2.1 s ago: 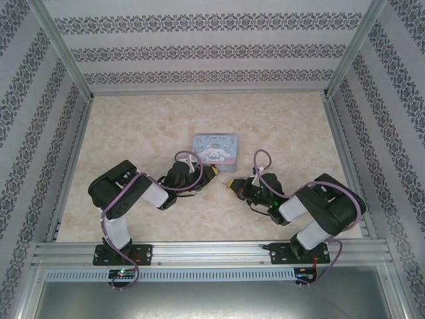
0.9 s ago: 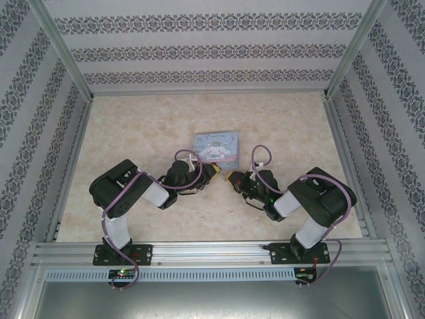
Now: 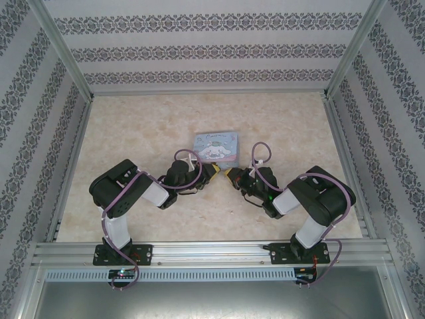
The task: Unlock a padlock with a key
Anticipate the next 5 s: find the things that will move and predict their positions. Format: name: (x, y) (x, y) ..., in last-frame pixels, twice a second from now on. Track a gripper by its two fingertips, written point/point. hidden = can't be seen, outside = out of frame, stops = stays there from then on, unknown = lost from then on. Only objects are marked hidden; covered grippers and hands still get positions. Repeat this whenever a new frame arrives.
blue cartoon tin box: (216, 151) (216, 150) (215, 149) (214, 147) (214, 144) (214, 143) (216, 144) (219, 146) (222, 148) (226, 151) (227, 153)
small teal padlock: (218, 168) (217, 167) (217, 166) (217, 163) (218, 161) (218, 160) (220, 161) (222, 163) (224, 166) (226, 169) (227, 172)
small silver keys: (221, 173) (221, 173) (221, 171) (221, 169) (222, 166) (222, 165) (224, 165) (225, 169) (227, 172) (230, 174) (231, 177)
robot's left gripper: (219, 170)/(220, 169) (219, 169)/(219, 169) (219, 168)/(219, 167) (220, 165)/(220, 164) (220, 162)/(220, 162) (220, 162)/(221, 161) (222, 163)/(223, 162) (220, 159)/(221, 159) (227, 167)/(227, 167) (228, 171)/(228, 171) (228, 174)/(228, 173)
robot's right gripper: (225, 171)/(226, 171) (225, 170)/(225, 170) (225, 169)/(225, 169) (225, 166)/(225, 167) (225, 162)/(225, 162) (226, 160)/(226, 161) (227, 160)/(227, 160) (222, 156)/(222, 157) (225, 159)/(226, 166) (232, 172)/(234, 180) (232, 172)/(239, 177)

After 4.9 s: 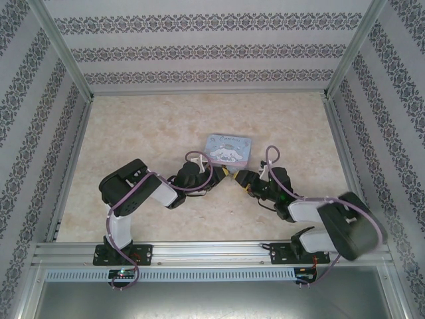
robot's left gripper: (227, 173)/(228, 173) (229, 173)/(229, 173) (229, 176)/(230, 176) (229, 177)/(230, 176) (229, 177)/(229, 176) (228, 176)/(229, 176) (228, 177)/(229, 176) (221, 183)/(230, 177) (210, 177)/(224, 169) (194, 159)/(211, 152) (191, 160)/(209, 153)
robot's right gripper: (234, 175)/(238, 180) (234, 179)/(244, 178) (234, 187)/(242, 184) (229, 183)/(237, 180) (228, 180)/(231, 178) (226, 180)/(232, 178) (232, 175)/(240, 175) (230, 168)/(238, 170) (230, 159)/(237, 160) (232, 168)/(238, 169) (226, 171)/(232, 171)

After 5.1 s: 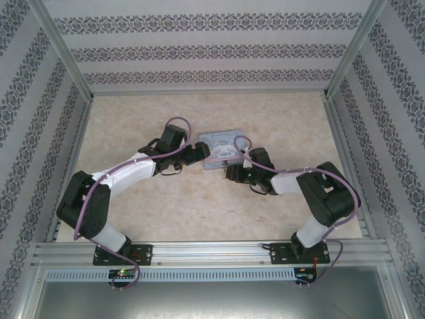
small teal padlock: (228, 170) (228, 170) (230, 171) (232, 170) (235, 169) (236, 167) (244, 159) (255, 162) (266, 165) stops
small silver keys: (226, 177) (225, 177) (227, 177) (229, 177) (231, 177) (233, 174) (243, 165) (253, 167) (262, 170) stops
robot's left gripper: (191, 160)/(208, 152) (191, 159)/(209, 152) (192, 149)/(213, 147) (194, 155)/(216, 157) (197, 155)/(219, 157) (199, 156)/(220, 157) (203, 156)/(223, 158) (203, 156)/(223, 158) (201, 157)/(223, 159) (186, 145)/(210, 146) (131, 137)/(158, 135)
robot's right gripper: (226, 171)/(231, 172) (227, 171)/(228, 171) (230, 172)/(230, 172) (232, 172)/(232, 173) (234, 170)/(235, 171) (235, 168)/(235, 169) (242, 156)/(242, 157) (253, 156)/(254, 157) (266, 162)/(269, 167) (279, 151)/(289, 166) (302, 136)/(321, 150)

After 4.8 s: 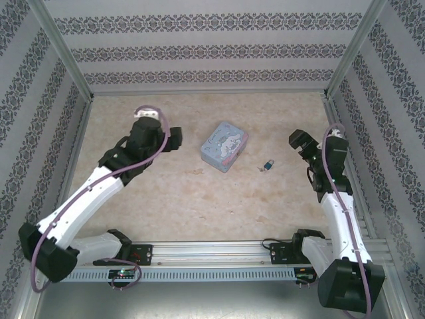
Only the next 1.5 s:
robot's left gripper: (151, 132)/(177, 131) (114, 144)/(140, 140) (121, 153)/(144, 151) (125, 148)/(148, 147)
robot's right gripper: (296, 133)/(312, 147) (291, 142)/(313, 151) (284, 146)/(307, 150) (276, 142)/(299, 143)

